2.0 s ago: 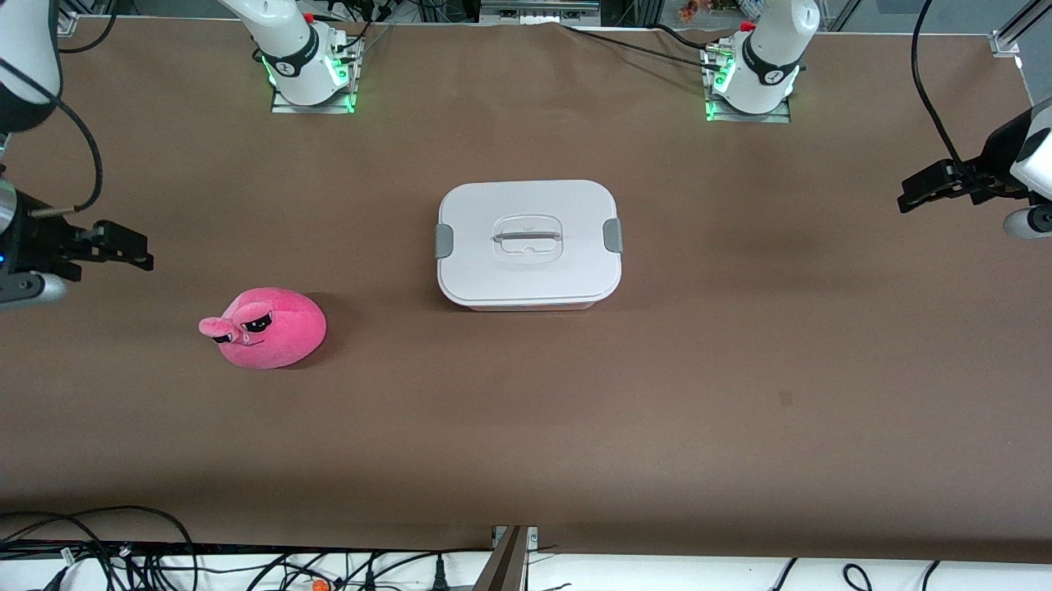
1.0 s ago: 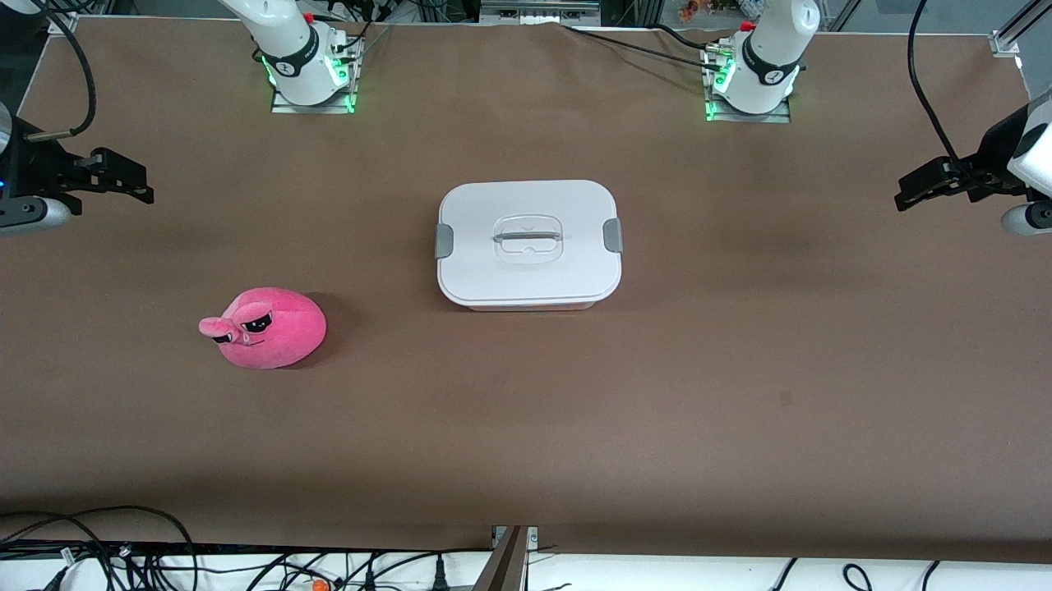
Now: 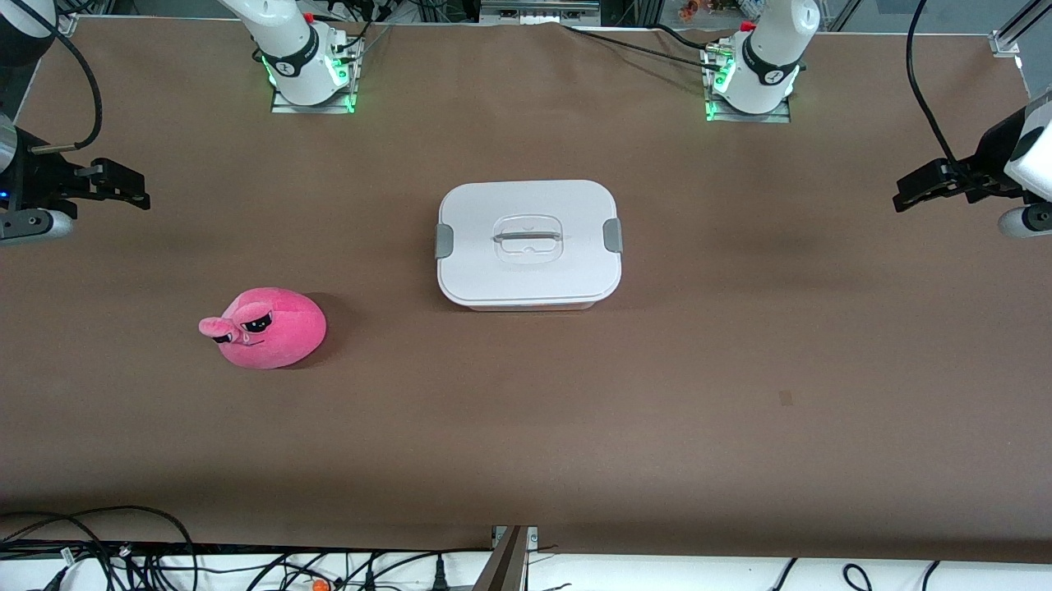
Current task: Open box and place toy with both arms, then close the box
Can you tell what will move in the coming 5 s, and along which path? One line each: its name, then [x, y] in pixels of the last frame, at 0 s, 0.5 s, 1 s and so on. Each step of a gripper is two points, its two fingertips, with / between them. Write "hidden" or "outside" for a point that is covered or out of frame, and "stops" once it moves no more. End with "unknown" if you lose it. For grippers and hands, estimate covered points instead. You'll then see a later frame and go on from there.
white box lid with handle: [528, 243] [528, 243] [528, 243] [528, 243] [528, 243] [528, 243] [528, 243] [528, 243] [528, 243] [529, 244] [549, 254]
robot's left gripper: [897, 205]/[963, 196] [897, 205]/[963, 196] [897, 205]/[963, 196] [896, 204]/[962, 196] [895, 204]/[961, 195] [829, 195]/[895, 195] [690, 220]/[746, 236] [561, 219]/[604, 246] [523, 208]/[554, 243] [518, 233]/[532, 251] [523, 242]/[525, 246]

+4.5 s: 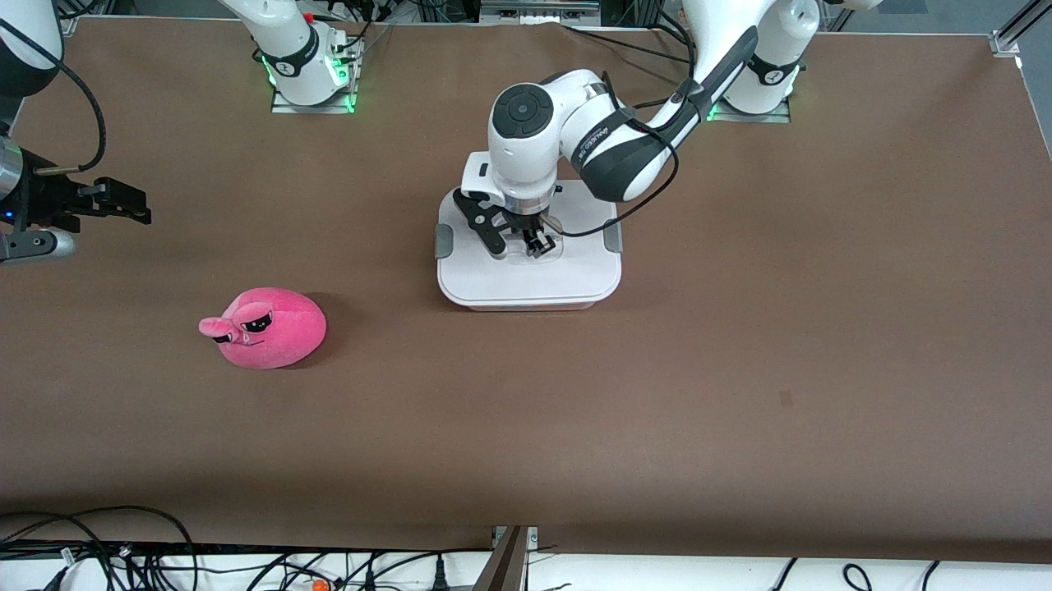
white box lid with handle: [528, 243] [547, 253] [567, 263] [620, 297] [703, 319] [775, 330] [828, 332] [851, 323] [860, 318] [855, 317] [843, 318]
pink plush toy: [268, 328] [268, 328] [268, 328] [268, 328] [268, 329] [269, 330] [271, 331] [271, 333] [288, 317] [352, 276] [413, 250]
robot's left gripper: [517, 231]/[533, 252] [523, 241]/[526, 246] [541, 244]/[543, 247] [620, 281]/[623, 283] [716, 320]/[720, 322] [802, 332]/[805, 334] [839, 331]/[843, 332] [864, 321]/[867, 322] [871, 319]/[874, 320] [866, 319]/[870, 320] [853, 319]/[857, 320]
robot's right gripper: [80, 225]/[146, 217] [80, 225]/[146, 218] [86, 230]/[151, 222] [129, 272]/[187, 264] [189, 307]/[239, 295] [219, 313]/[266, 299] [229, 327]/[265, 315] [246, 328]/[248, 327] [262, 307]/[264, 306] [339, 252]/[340, 250] [408, 214]/[408, 212]

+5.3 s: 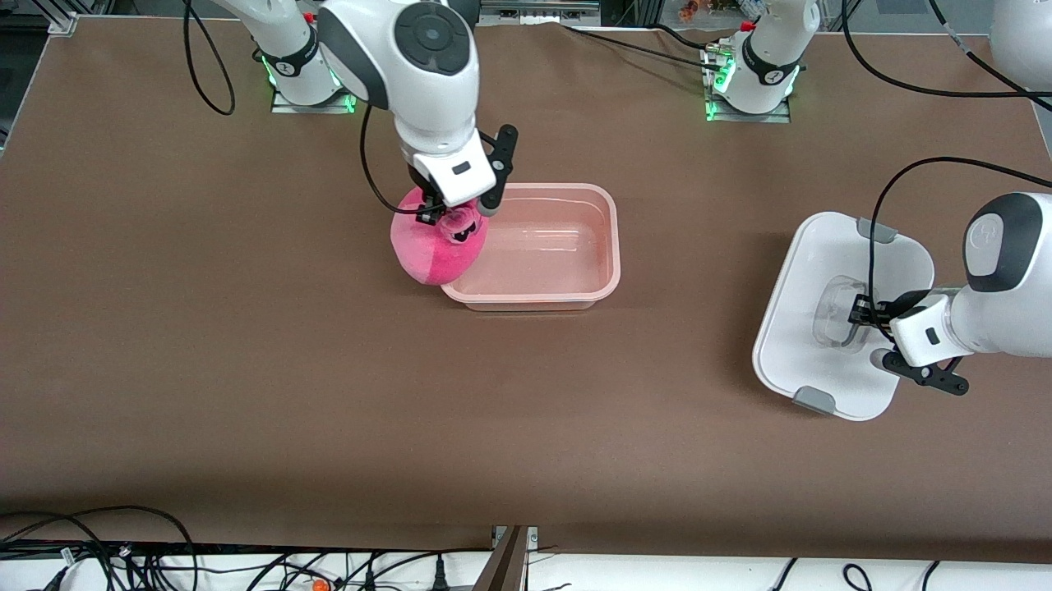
white box lid with handle: [843, 315] [843, 314] [843, 314] [843, 314] [843, 314] [831, 307] [720, 275] [607, 243] [532, 227] [528, 235] [526, 236]
pink plush toy: [439, 236] [439, 241] [439, 235] [466, 231] [493, 228] [529, 258] [529, 258] [529, 258] [529, 258] hidden hidden
robot's left gripper: [853, 317]/[857, 318] [853, 316]/[857, 317] [853, 316]/[857, 317] [853, 316]/[857, 317] [853, 316]/[856, 317] [839, 310]/[843, 311] [741, 282]/[744, 285] [583, 230]/[585, 233] [527, 212]/[528, 216] [526, 218]/[525, 222] [523, 223]/[523, 226]
robot's right gripper: [437, 211]/[437, 209] [438, 217]/[438, 215] [441, 206]/[441, 204] [459, 204]/[459, 202] [494, 193]/[510, 165] [417, 201]/[462, 165] [278, 259]/[338, 234] [198, 266]/[262, 250] [91, 246]/[161, 245] [53, 216]/[125, 221] [95, 200]/[164, 200]

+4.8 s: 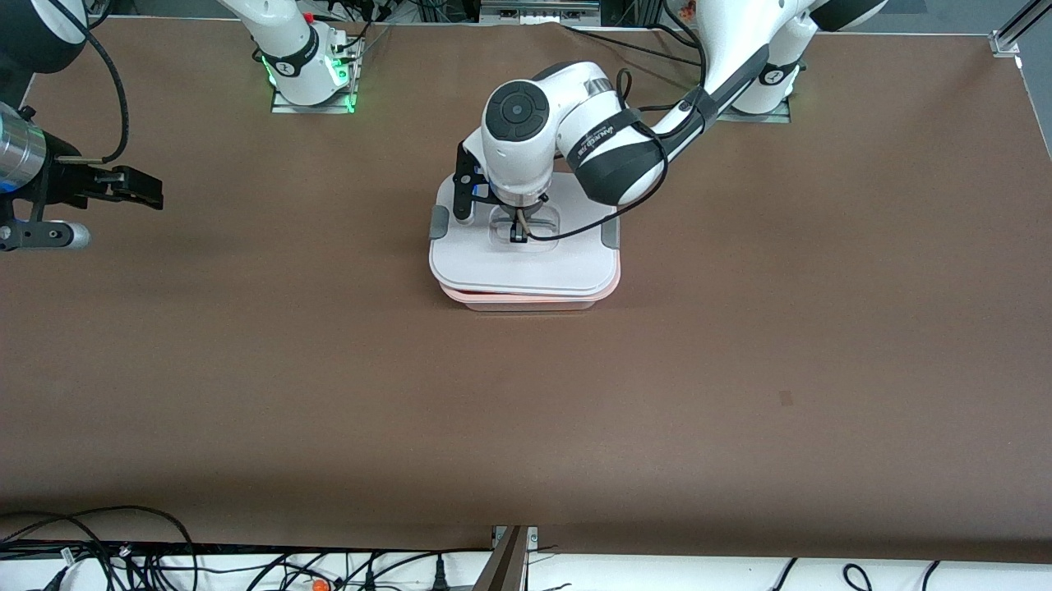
robot's right gripper: [87, 202]/[157, 203] [110, 201]/[177, 200] stops

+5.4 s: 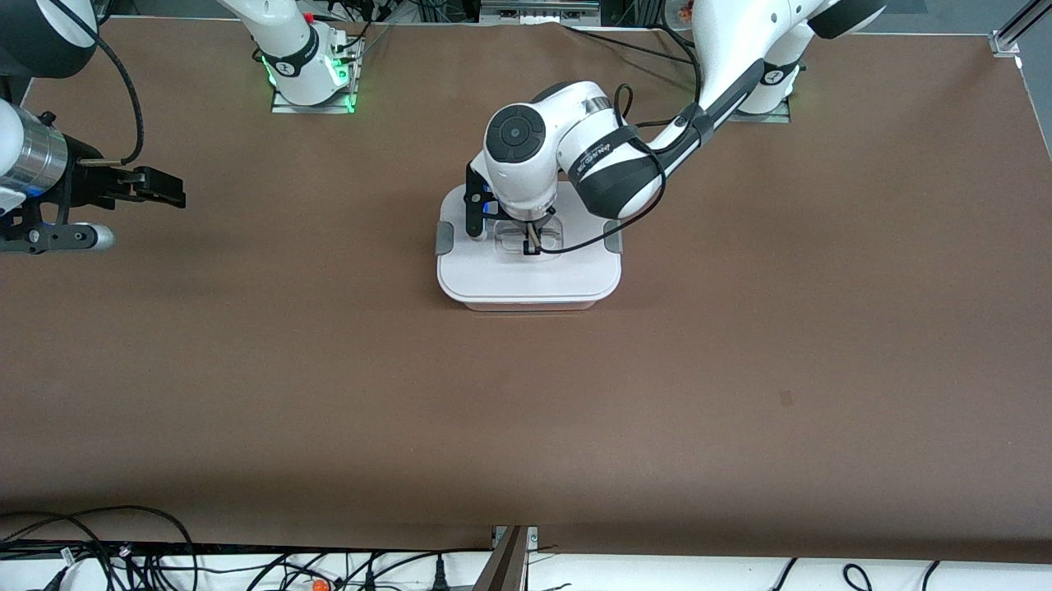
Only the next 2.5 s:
robot's left gripper: [535, 226]/[535, 240] [547, 194]/[553, 241] [619, 189]/[654, 233] [708, 190]/[769, 218] [825, 190]/[897, 203] [892, 192]/[963, 193]

